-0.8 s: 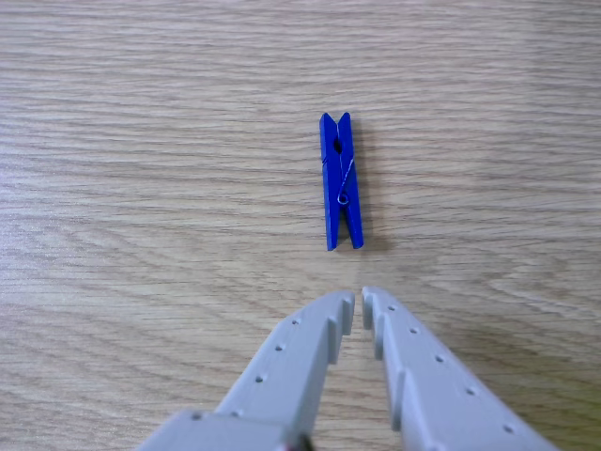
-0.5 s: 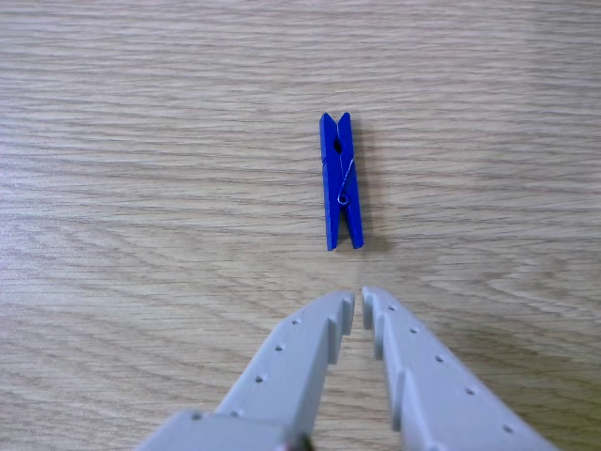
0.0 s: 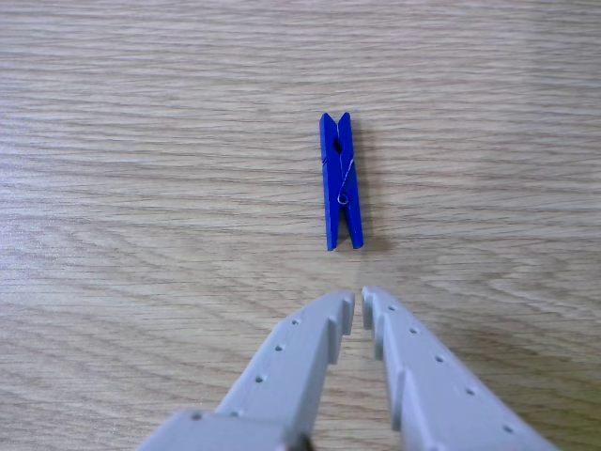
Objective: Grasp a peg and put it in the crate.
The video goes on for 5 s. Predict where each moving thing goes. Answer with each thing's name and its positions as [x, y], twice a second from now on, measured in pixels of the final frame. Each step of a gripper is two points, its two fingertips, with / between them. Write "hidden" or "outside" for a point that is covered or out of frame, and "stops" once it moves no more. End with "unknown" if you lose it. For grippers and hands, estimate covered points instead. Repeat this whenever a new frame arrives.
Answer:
blue clothes peg: [340, 180] [337, 205] [334, 230] [333, 253] [341, 270] [345, 277] [345, 277] [345, 277] [345, 277] [340, 326] [335, 374]
white robot gripper: [350, 294]/[366, 290] [303, 292]/[366, 290] [256, 291]/[365, 290] [230, 290]/[365, 290] [292, 291]/[366, 291] [321, 291]/[367, 291] [321, 291]/[366, 291] [322, 292]/[367, 292] [321, 292]/[367, 292] [299, 290]/[366, 291] [323, 292]/[366, 290]

